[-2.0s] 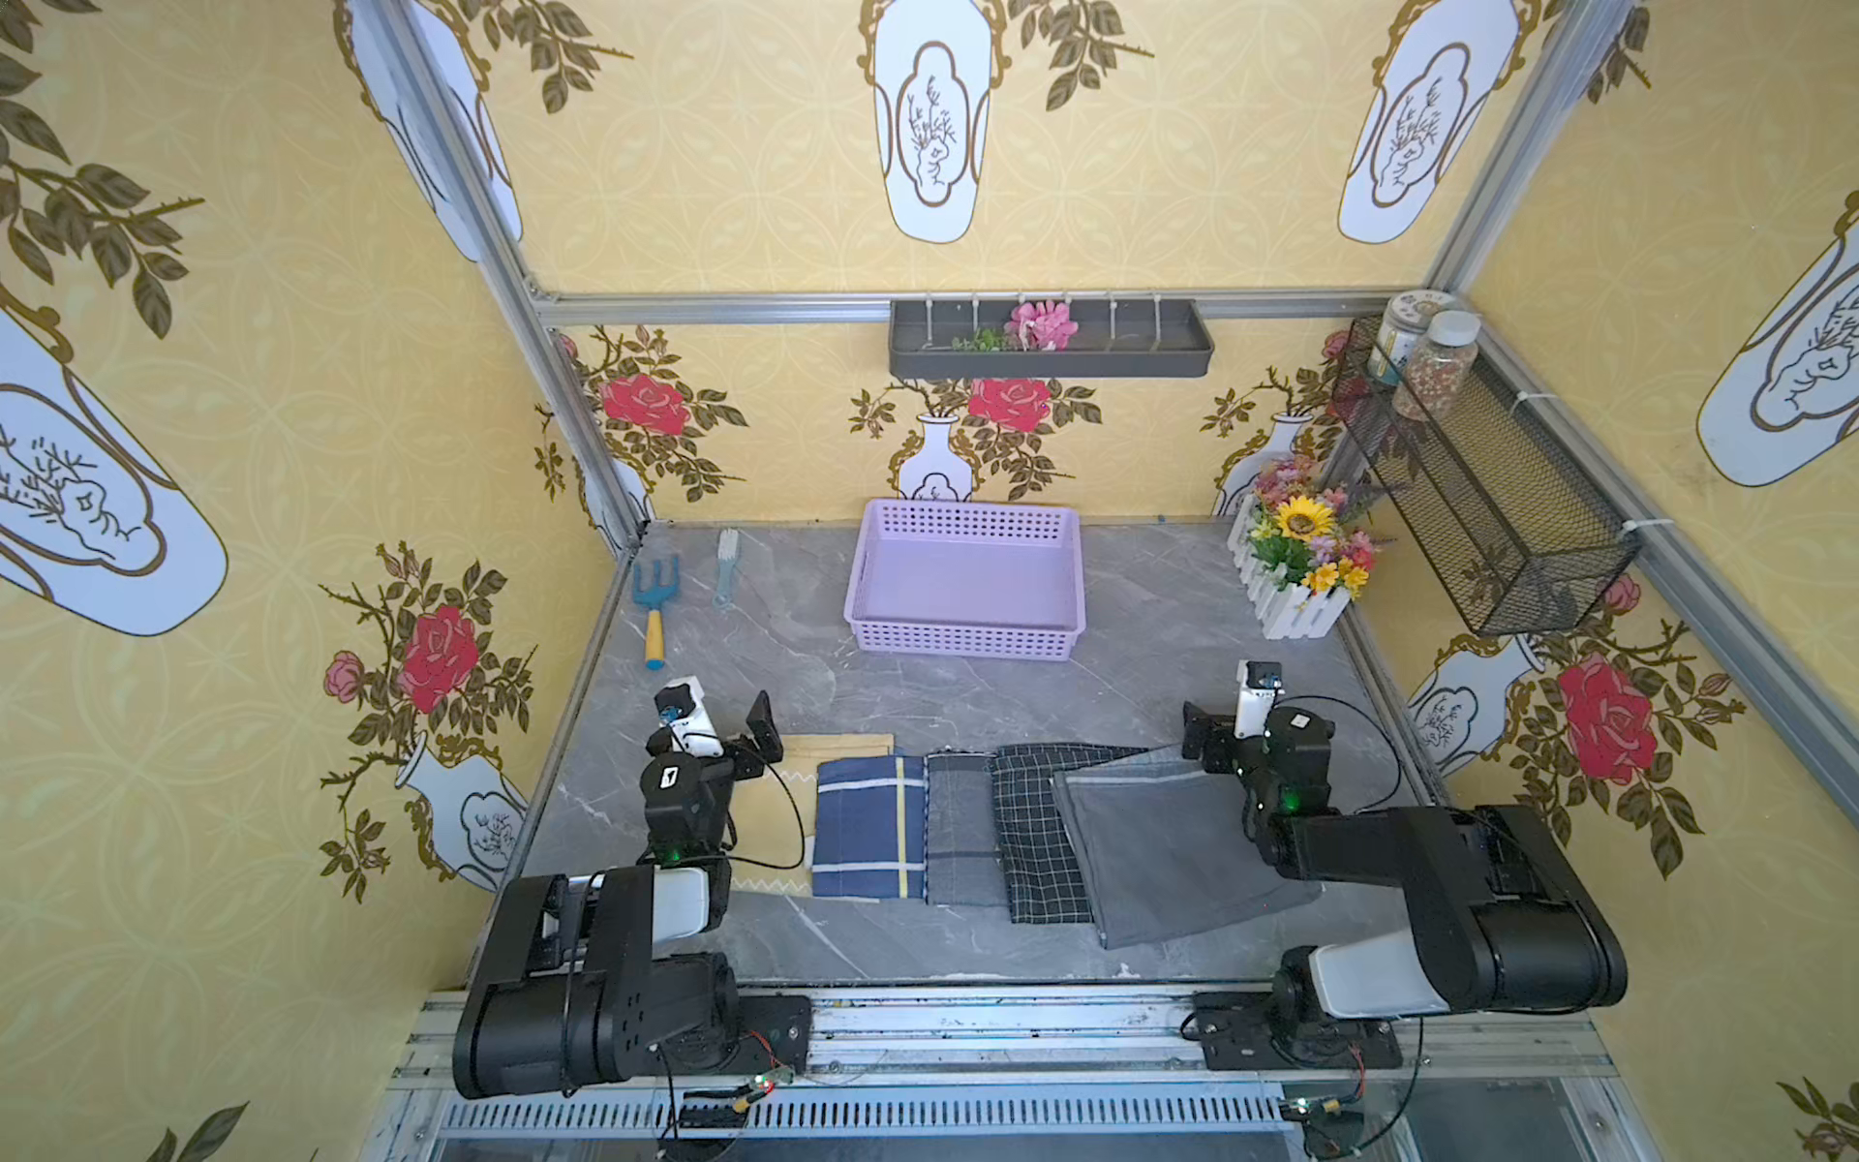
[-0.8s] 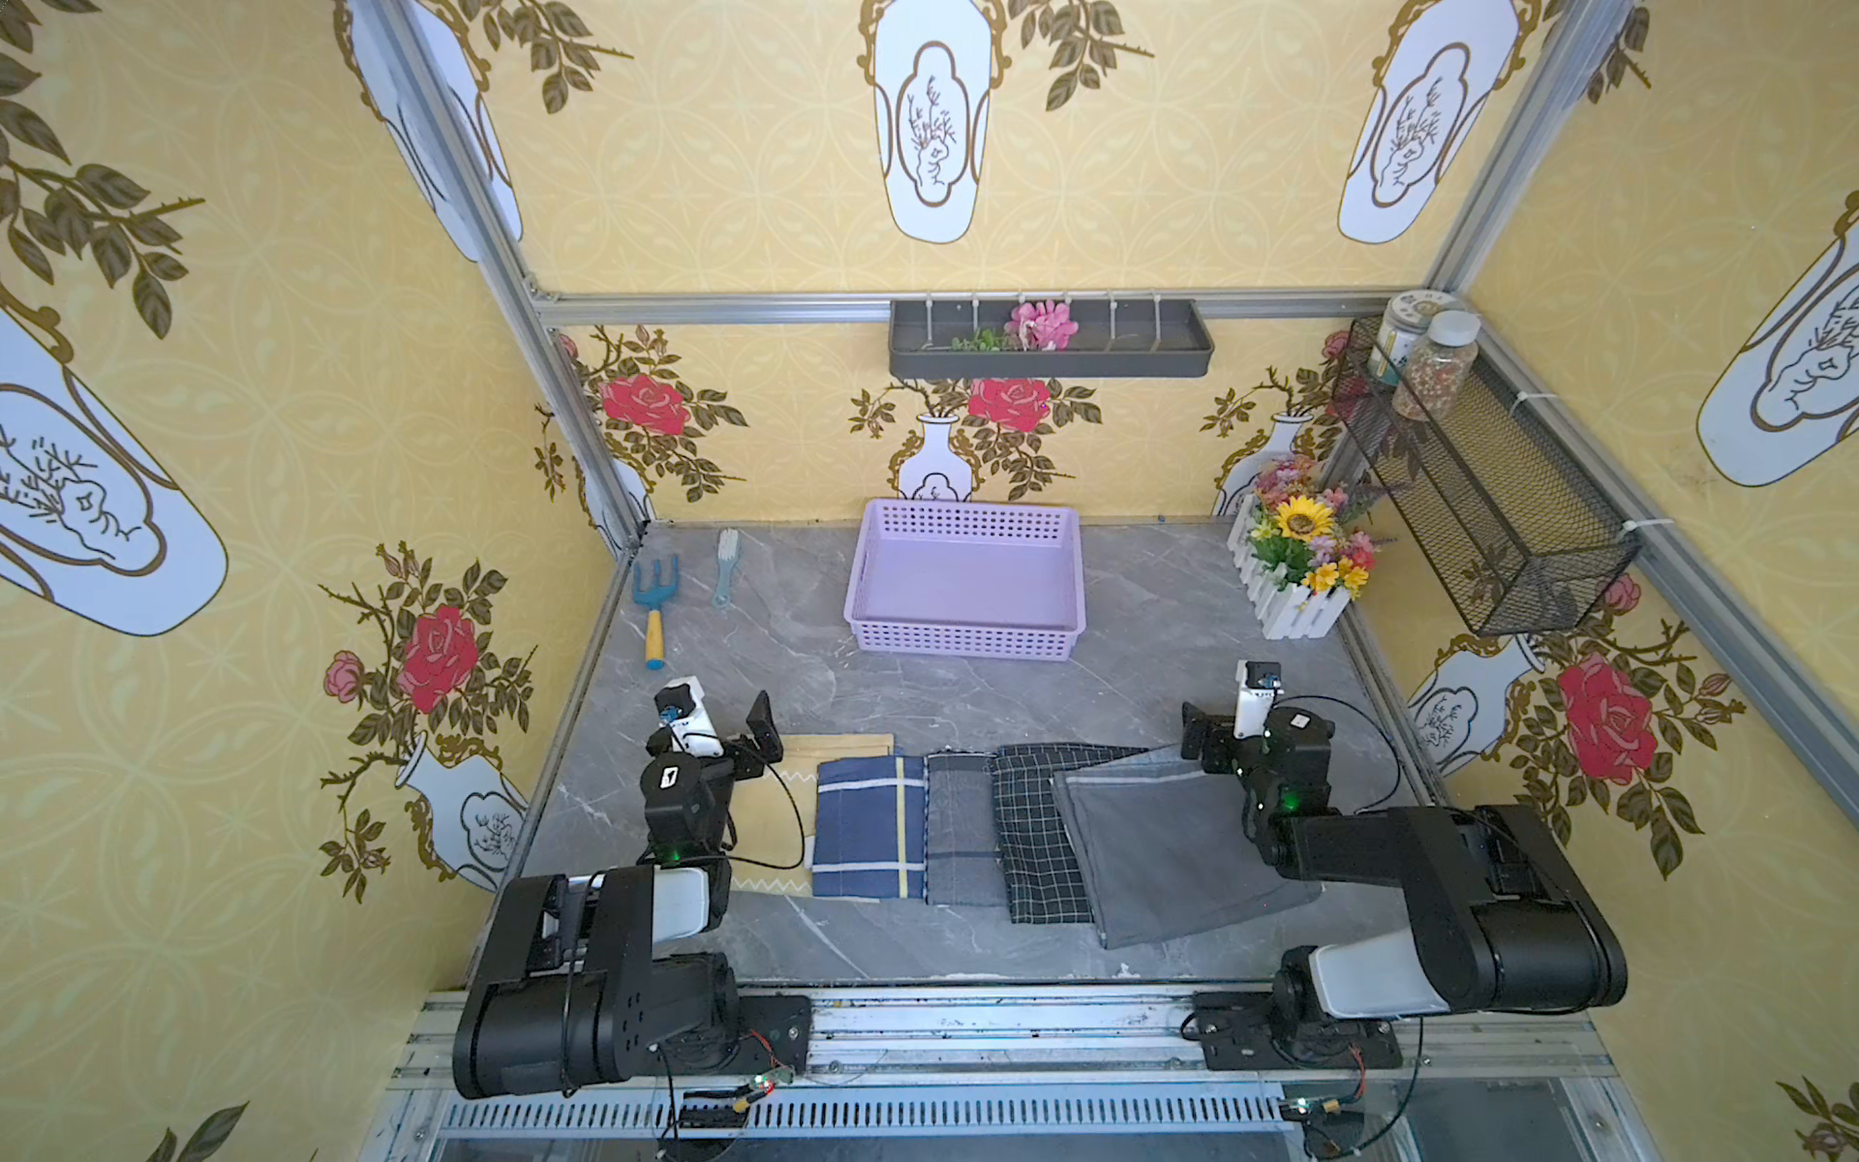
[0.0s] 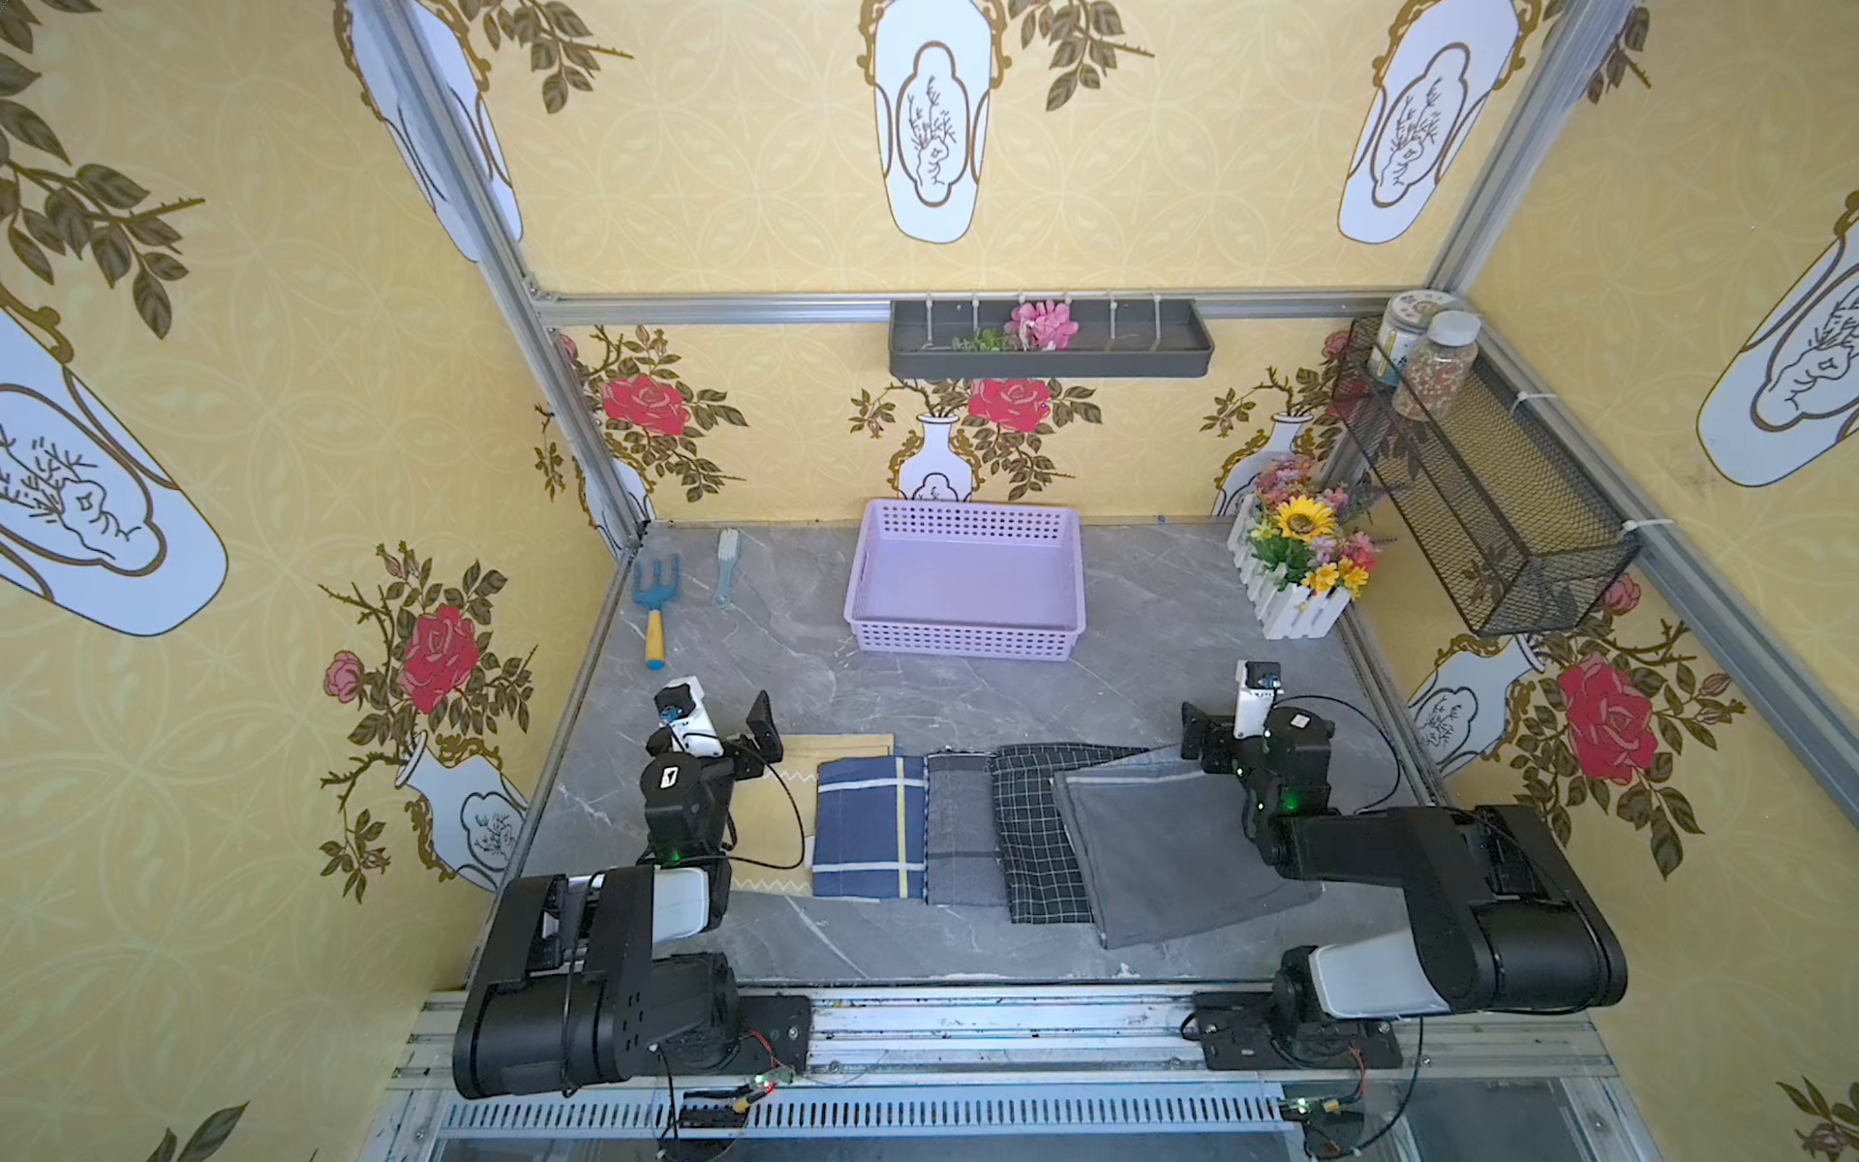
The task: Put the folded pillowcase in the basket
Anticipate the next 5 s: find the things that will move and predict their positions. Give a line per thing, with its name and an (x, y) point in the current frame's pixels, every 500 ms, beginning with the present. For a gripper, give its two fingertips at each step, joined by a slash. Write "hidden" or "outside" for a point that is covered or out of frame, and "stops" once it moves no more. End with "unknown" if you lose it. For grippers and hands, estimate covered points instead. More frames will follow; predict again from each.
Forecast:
purple plastic basket: (967, 578) (967, 578) (967, 578) (967, 578) (967, 578) (972, 583) (988, 604) (996, 619) stops
robot's left gripper: (694, 708)/(765, 695) (675, 689)/(750, 676) (646, 680)/(701, 634) (728, 688)/(779, 656) (803, 703)/(854, 681) (834, 707)/(886, 689) (888, 729)/(943, 720) (973, 767)/(1032, 762) (1037, 806)/(1095, 798) (1069, 834)/(1115, 826) (1064, 842)/(1112, 832)
robot's right gripper: (1186, 706)/(1253, 708) (1211, 660)/(1283, 668) (1170, 617)/(1233, 633) (1069, 609)/(1121, 618) (1072, 618)/(1094, 622) (1081, 622)/(1090, 623) (1100, 649)/(1109, 650) (1106, 661)/(1127, 664) (1129, 652)/(1176, 661) (1179, 655)/(1233, 669) (1189, 664)/(1244, 679)

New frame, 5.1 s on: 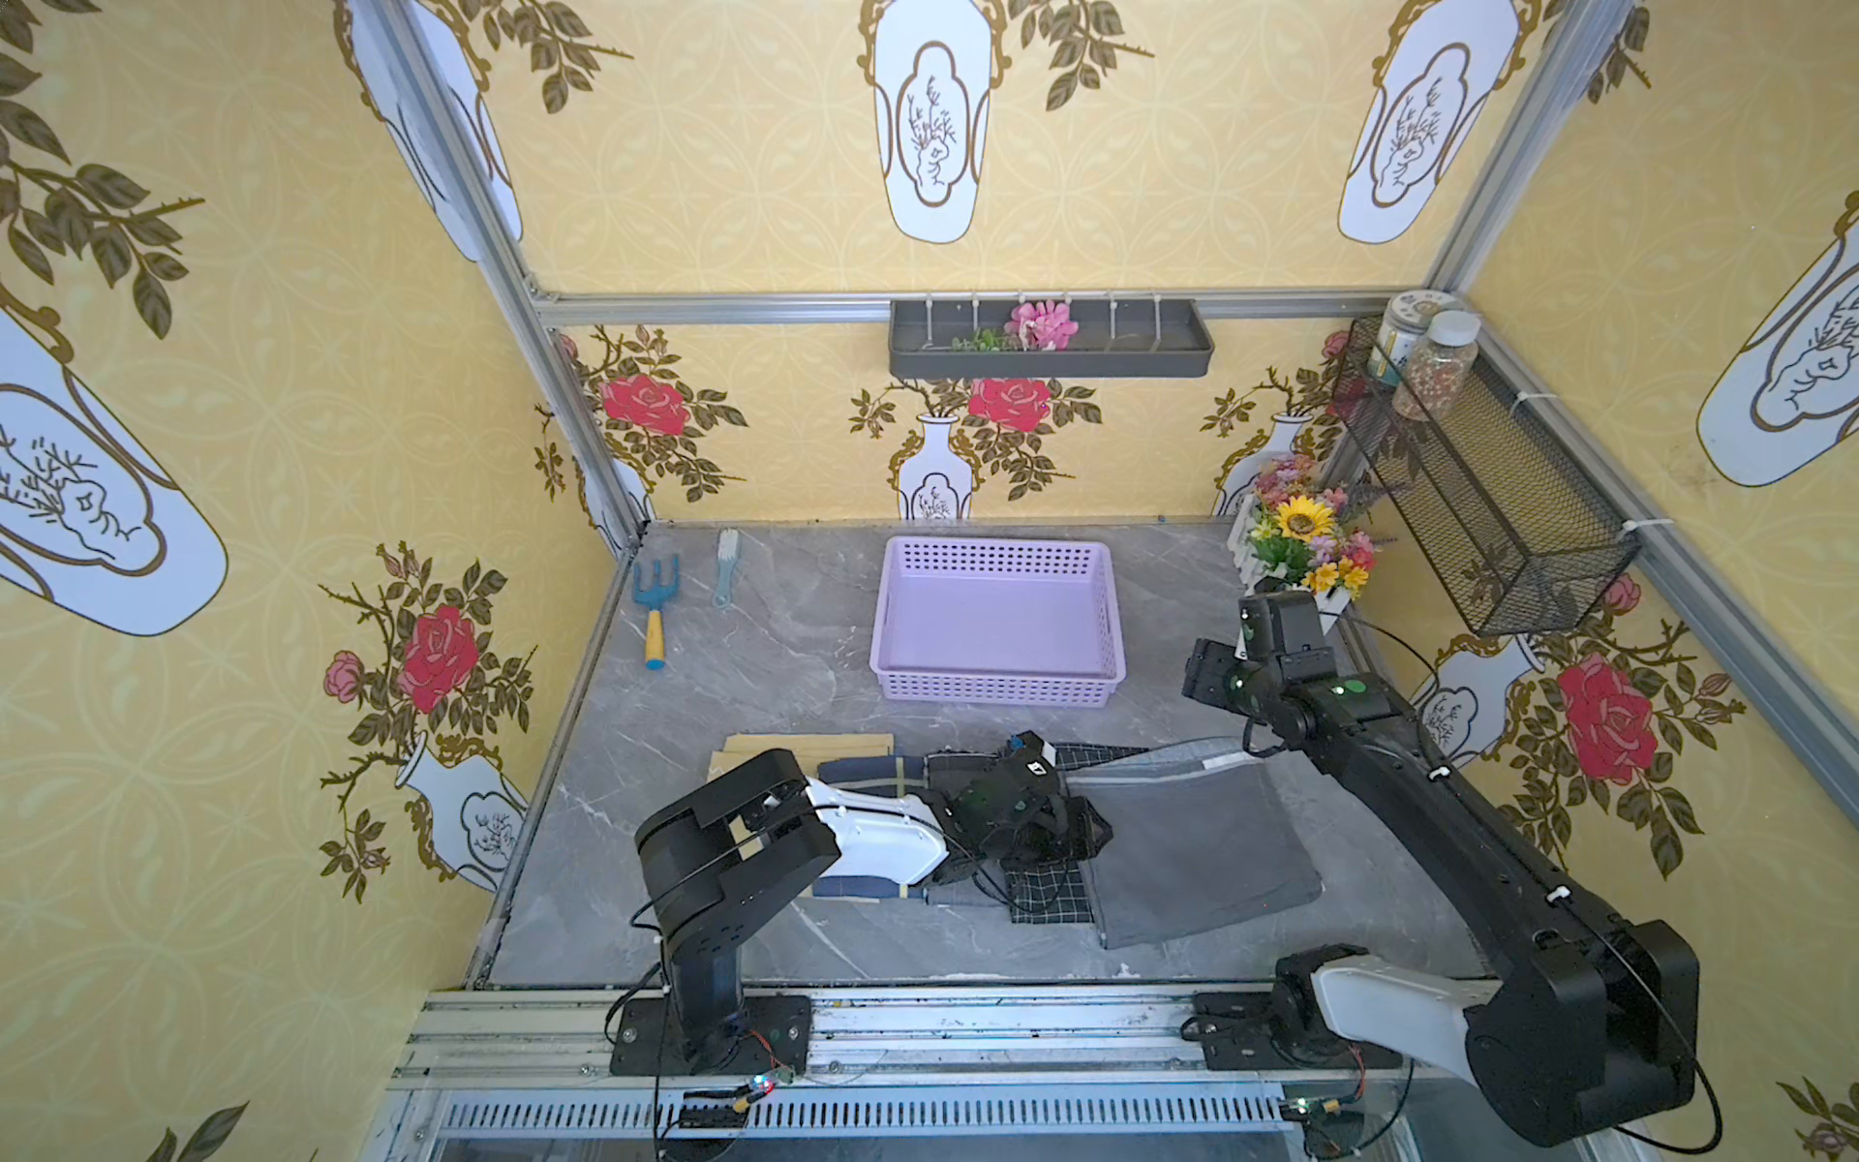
plain grey pillowcase: (1182, 840) (1182, 840) (1159, 836) (1115, 828) (1095, 819) (1095, 819) (1095, 819) (1093, 819) (1095, 818) (1103, 802) (1103, 759)
black checked pillowcase: (1081, 831) (1081, 831) (1059, 826) (1019, 816) (999, 810) stops
grey plaid pillowcase: (1014, 831) (1014, 831) (993, 825) (953, 813) (932, 808) stops
navy striped pillowcase: (900, 828) (900, 828) (880, 823) (842, 813) (822, 808) stops
yellow pillowcase: (796, 813) (796, 813) (777, 810) (741, 805) (720, 799) stops
robot's left gripper: (1064, 844)/(1111, 835) (1081, 846)/(1103, 842) (1071, 845)/(1074, 844) (1015, 831)/(1018, 830) (994, 823)/(997, 822) (995, 825)/(999, 824) (996, 826)/(1000, 826) (997, 826)/(1000, 826) (998, 824)/(1001, 823) (1004, 803)/(1008, 803) (1004, 771)/(1008, 770)
robot's right gripper: (1190, 664)/(1244, 679) (1193, 665)/(1247, 680) (1198, 671)/(1255, 685) (1184, 717)/(1246, 731) (1164, 770)/(1220, 789) (1154, 786)/(1203, 805) (1155, 794)/(1197, 812) (1157, 798)/(1174, 806) (1161, 801)/(1165, 802) (1177, 777)/(1181, 779) (1191, 753)/(1195, 754)

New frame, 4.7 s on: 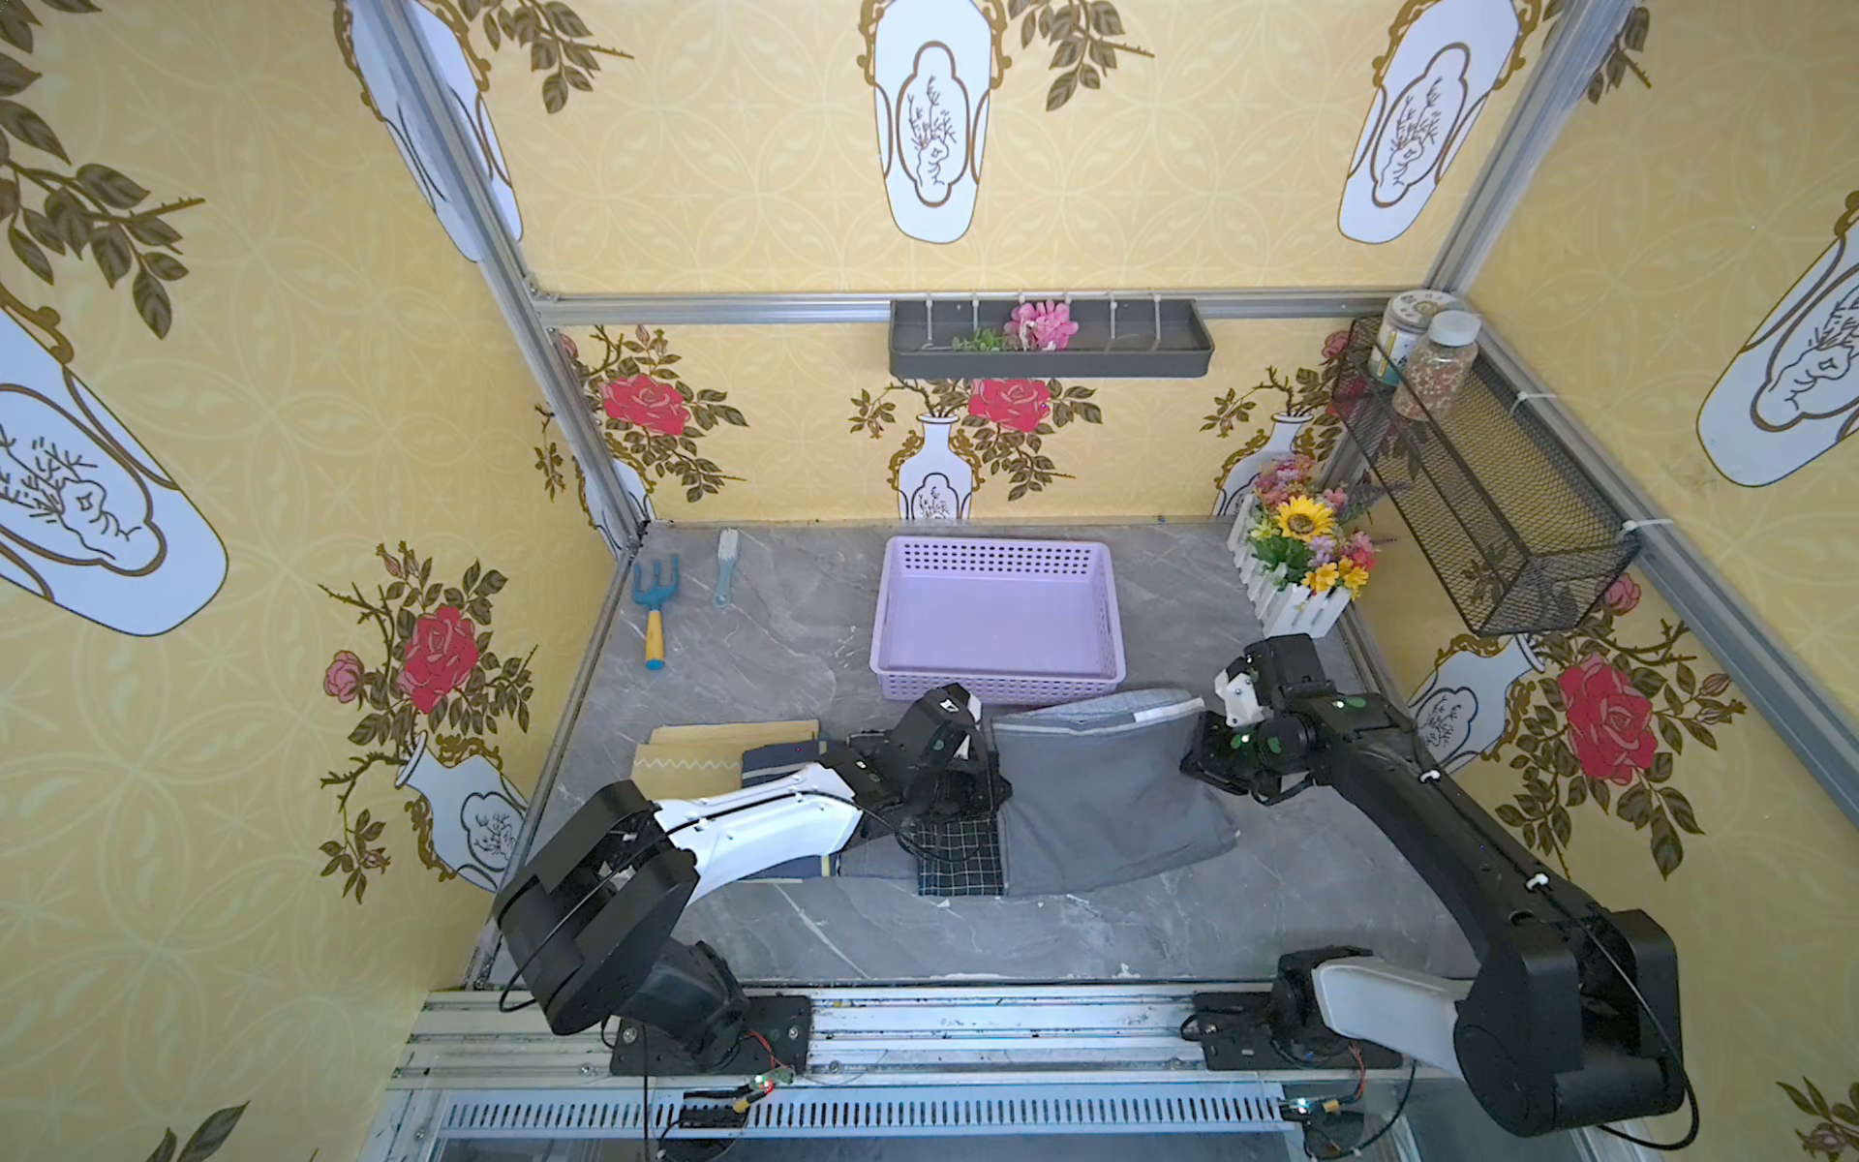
plain grey pillowcase: (1107, 790) (1099, 732) (1056, 660) (1015, 605) (1004, 601) (1001, 608) (998, 620) stops
robot's left gripper: (1006, 790)/(1009, 790) (996, 733)/(1000, 733) (957, 642)/(960, 642) (913, 590)/(916, 589) (914, 567)/(916, 567) (916, 594)/(919, 593) (914, 601)/(922, 599) (880, 564)/(938, 553) (854, 612)/(914, 596) (884, 720)/(945, 703) (899, 773)/(961, 757)
robot's right gripper: (1184, 767)/(1188, 768) (1189, 727)/(1193, 729) (1138, 654)/(1143, 656) (1091, 601)/(1095, 602) (1079, 585)/(1083, 587) (1075, 610)/(1079, 611) (1072, 615)/(1084, 619) (1079, 585)/(1117, 598) (1100, 616)/(1142, 627) (1083, 710)/(1125, 716) (1058, 765)/(1099, 772)

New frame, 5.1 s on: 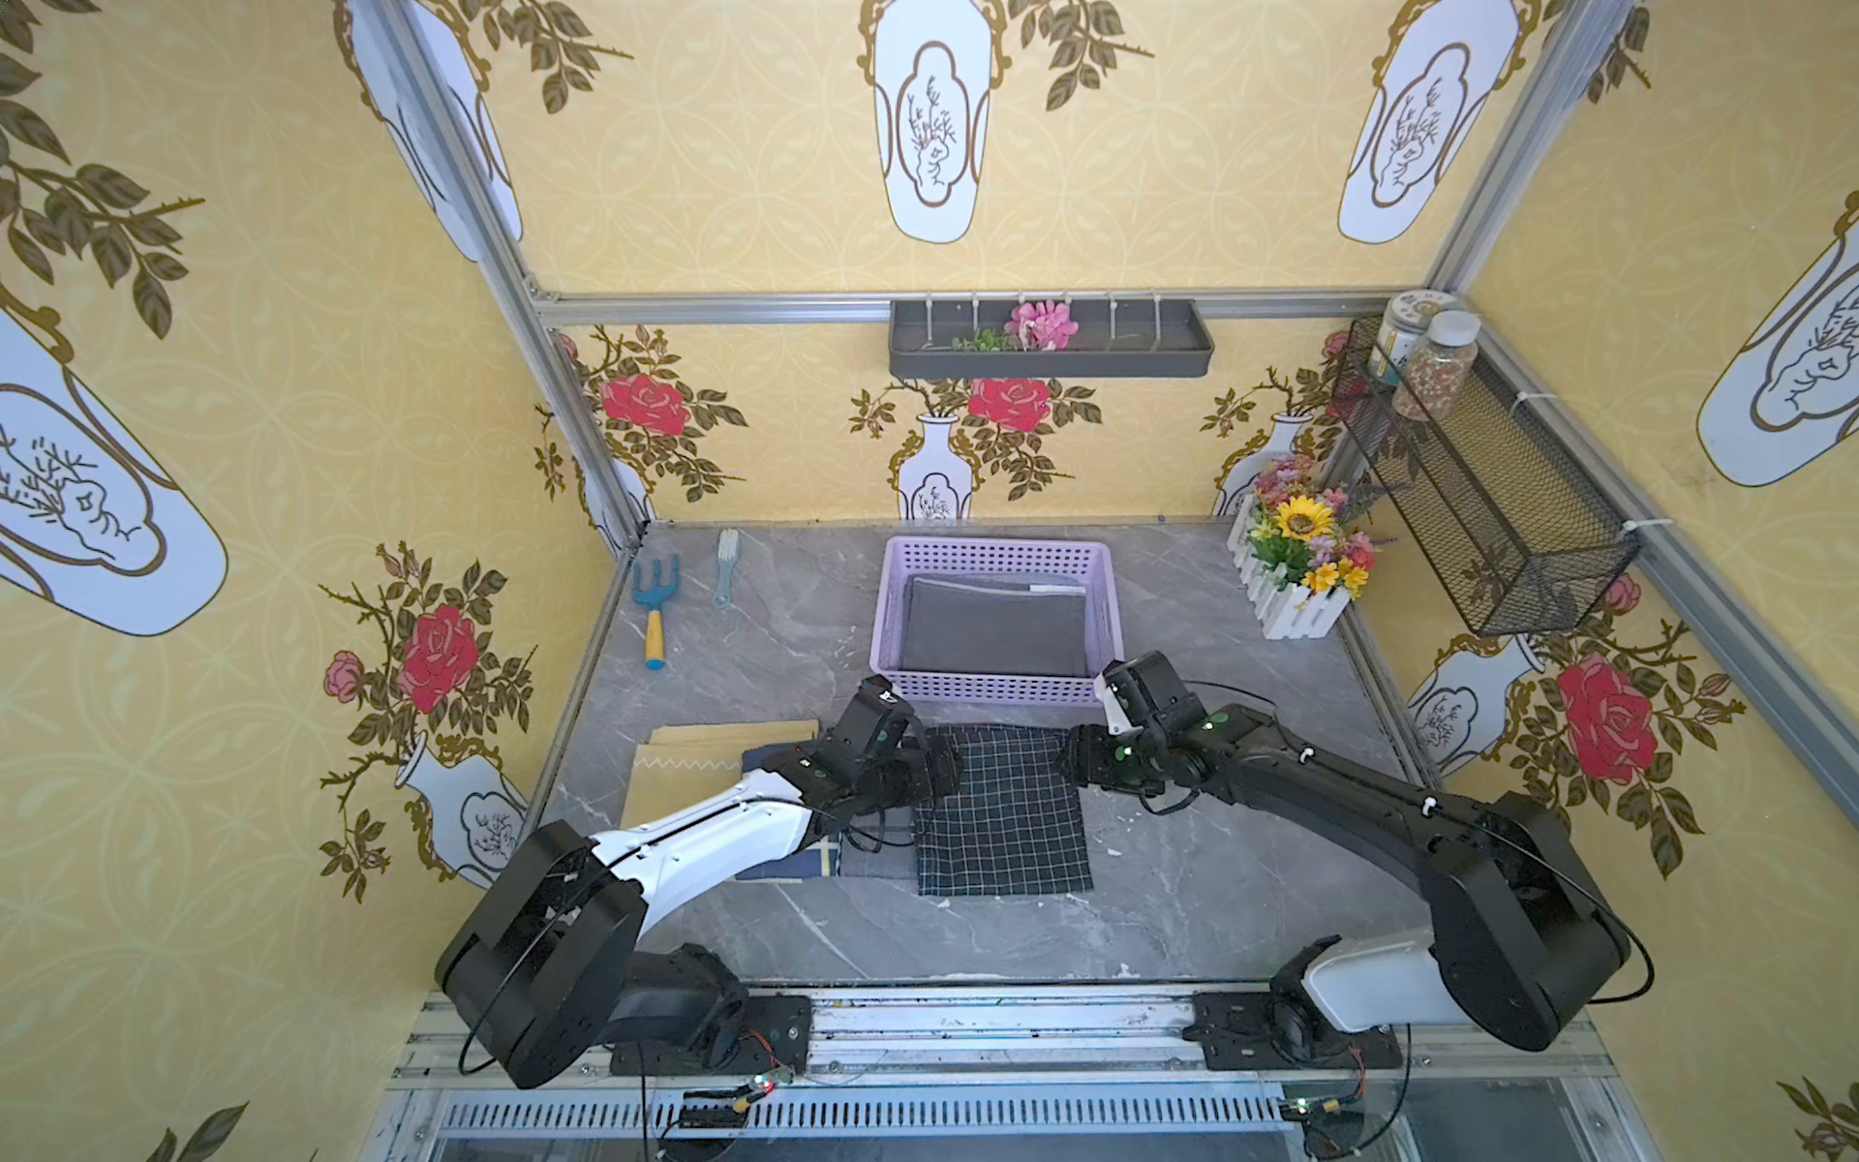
black checked pillowcase: (999, 810) (999, 810) (999, 810) (999, 810) (999, 810) (999, 810) (1000, 810) (1003, 798) (1006, 763) (1009, 707) (1010, 641)
robot's left gripper: (901, 780)/(961, 764) (911, 797)/(963, 781) (922, 805)/(962, 793) (928, 806)/(952, 799) (934, 806)/(945, 802) (938, 804)/(943, 803) (940, 802)/(943, 801) (940, 791)/(943, 790) (942, 755)/(946, 754) (955, 689)/(958, 688) (947, 617)/(951, 616)
robot's right gripper: (1056, 765)/(1097, 773) (1055, 768)/(1097, 774) (1055, 773)/(1096, 780) (1051, 782)/(1088, 786) (1051, 781)/(1082, 784) (1057, 781)/(1071, 782) (1064, 784)/(1067, 784) (1070, 773)/(1072, 773) (1076, 741)/(1079, 742) (1075, 675)/(1078, 675) (1081, 610)/(1083, 610)

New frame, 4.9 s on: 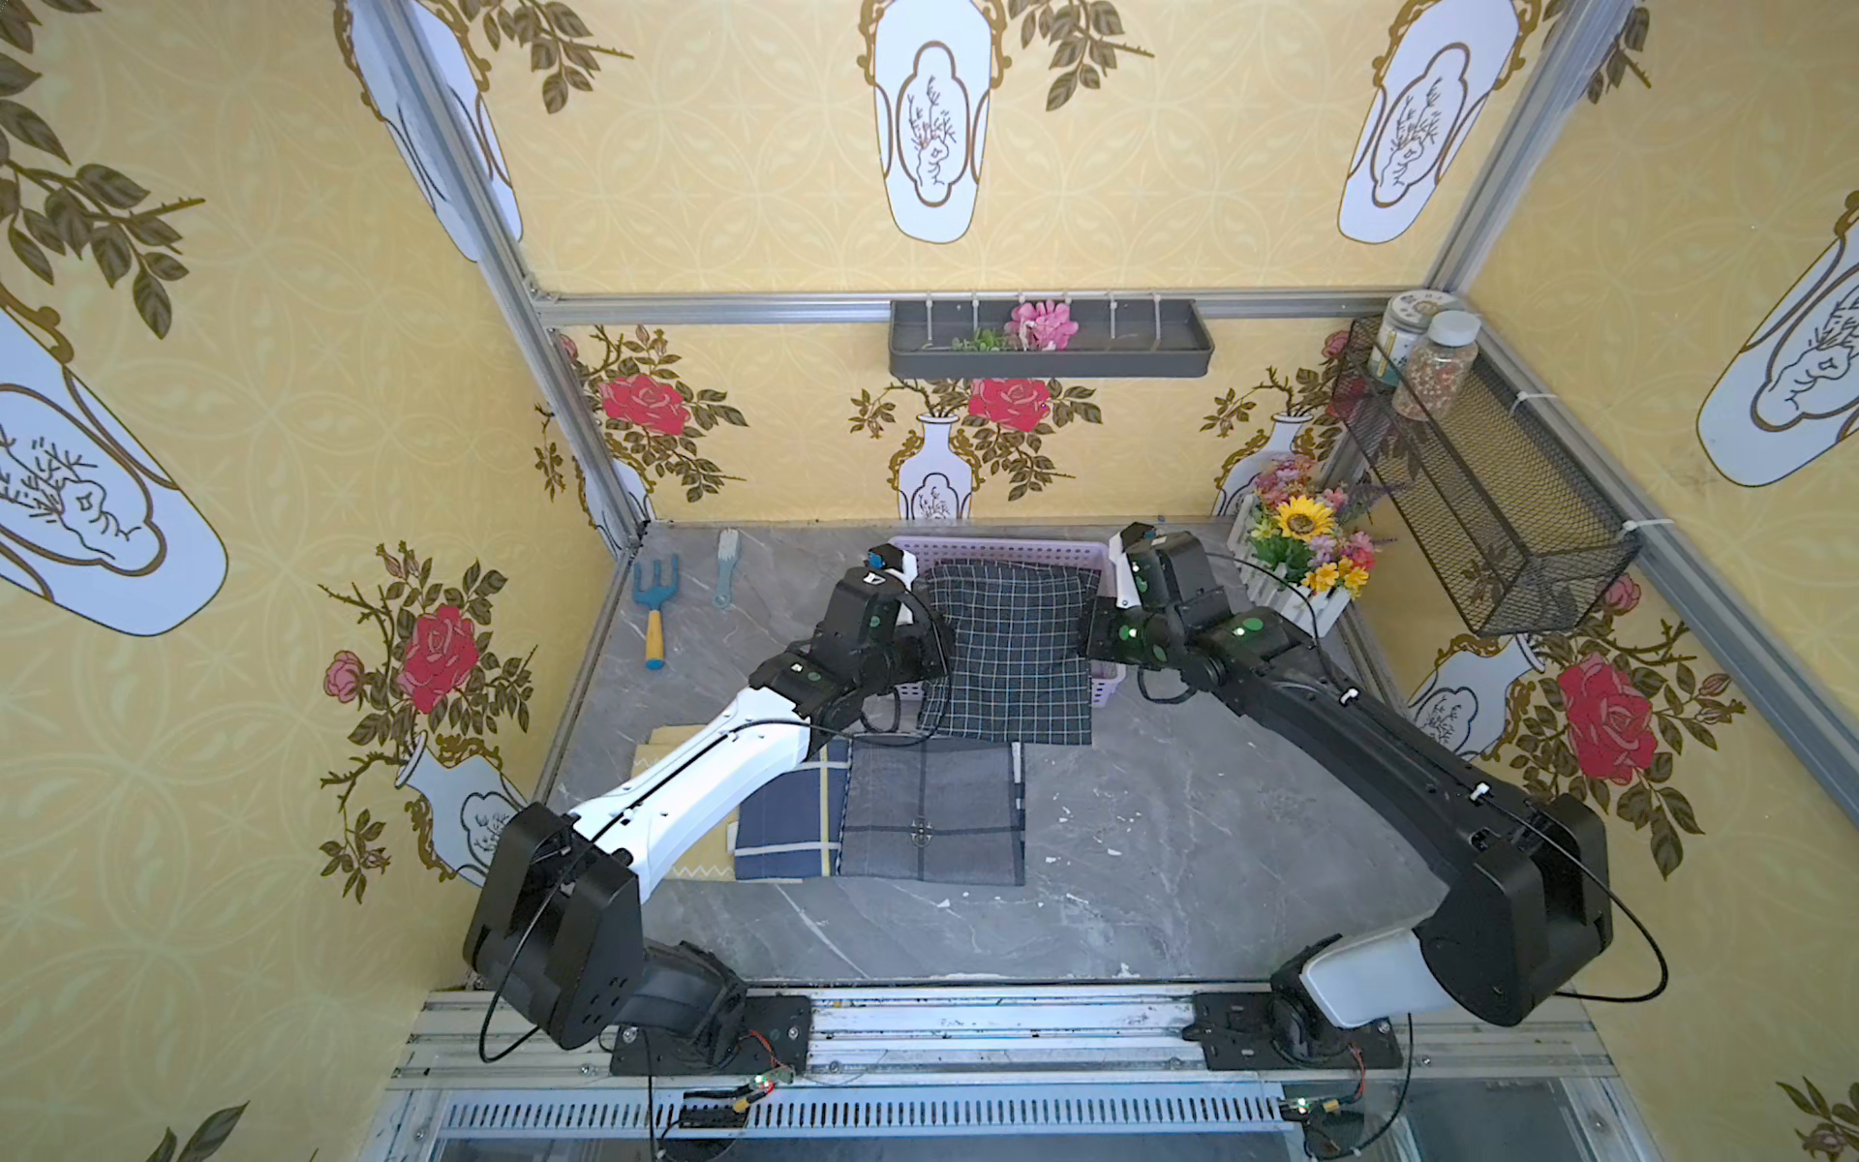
black checked pillowcase: (1011, 651) (1006, 615) (1003, 585) (1005, 596) (1004, 606) (999, 617) stops
robot's left gripper: (950, 634)/(953, 633) (940, 580)/(944, 579) (940, 565)/(943, 564) (947, 579)/(950, 578) (947, 590)/(950, 589) (926, 592)/(968, 580) (890, 572)/(947, 553) (846, 644)/(906, 624) (824, 749)/(885, 724) (836, 803)/(891, 775) (854, 816)/(899, 792)
robot's right gripper: (1080, 624)/(1082, 624) (1075, 574)/(1078, 575) (1074, 561)/(1076, 562) (1073, 572)/(1075, 572) (1070, 579)/(1072, 580) (1060, 575)/(1087, 583) (1075, 568)/(1108, 577) (1038, 649)/(1075, 650) (1013, 748)/(1051, 746) (1003, 778)/(1042, 778) (1008, 778)/(1047, 779)

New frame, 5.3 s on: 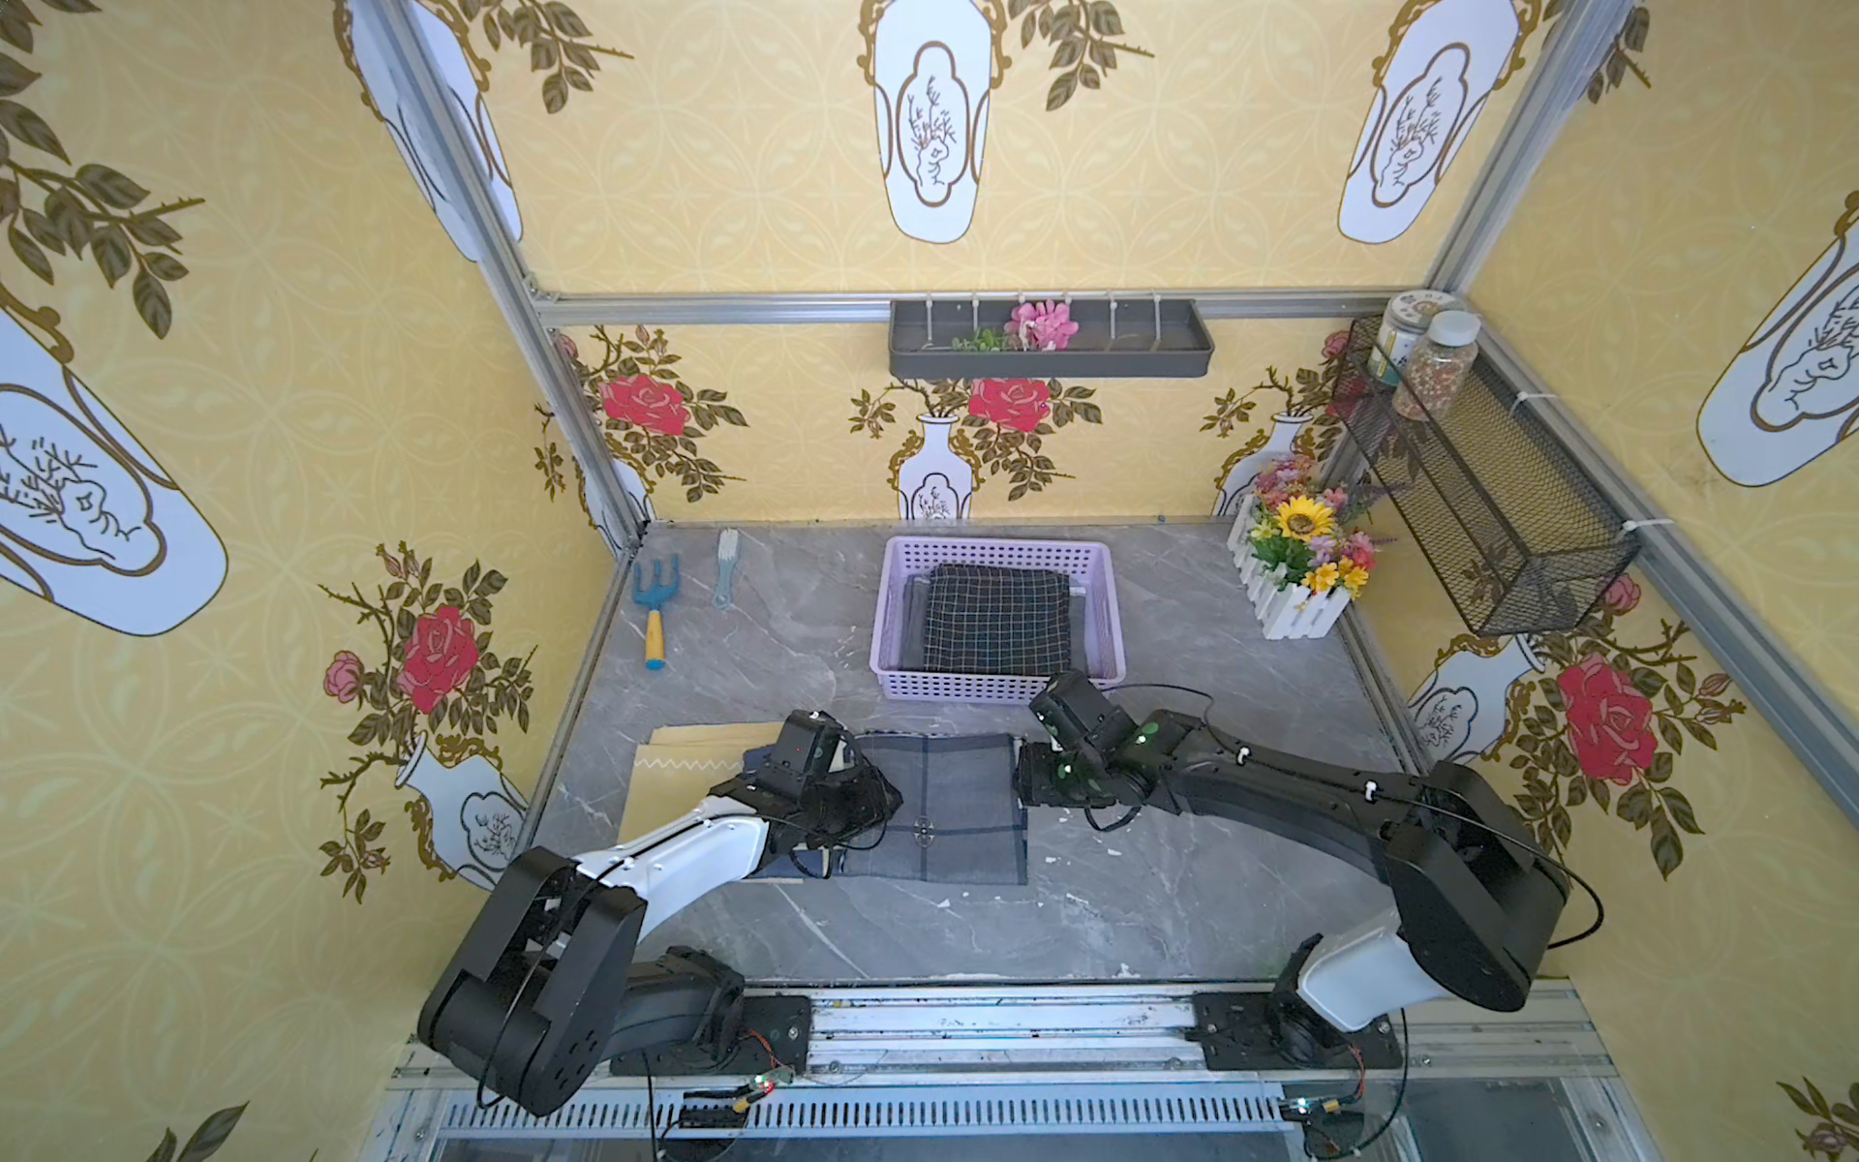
grey plaid pillowcase: (935, 808) (947, 808) (947, 808) (946, 806) (944, 805) (943, 806) (940, 794) (942, 767) (963, 719) (1000, 655) (1008, 593)
robot's left gripper: (869, 816)/(902, 800) (878, 817)/(901, 806) (872, 822)/(892, 813) (875, 820)/(886, 815) (878, 820)/(883, 818) (878, 815)/(882, 814) (874, 796)/(878, 794) (875, 769)/(878, 767) (897, 714)/(901, 712) (932, 645)/(936, 644) (944, 580)/(948, 579)
robot's right gripper: (1014, 782)/(1053, 784) (1012, 792)/(1051, 794) (999, 791)/(1037, 794) (999, 782)/(1028, 784) (1014, 783)/(1016, 784) (1018, 785)/(1020, 785) (1013, 772)/(1016, 772) (1008, 742)/(1009, 742) (1036, 698)/(1038, 698) (1078, 644)/(1080, 644) (1083, 590)/(1085, 590)

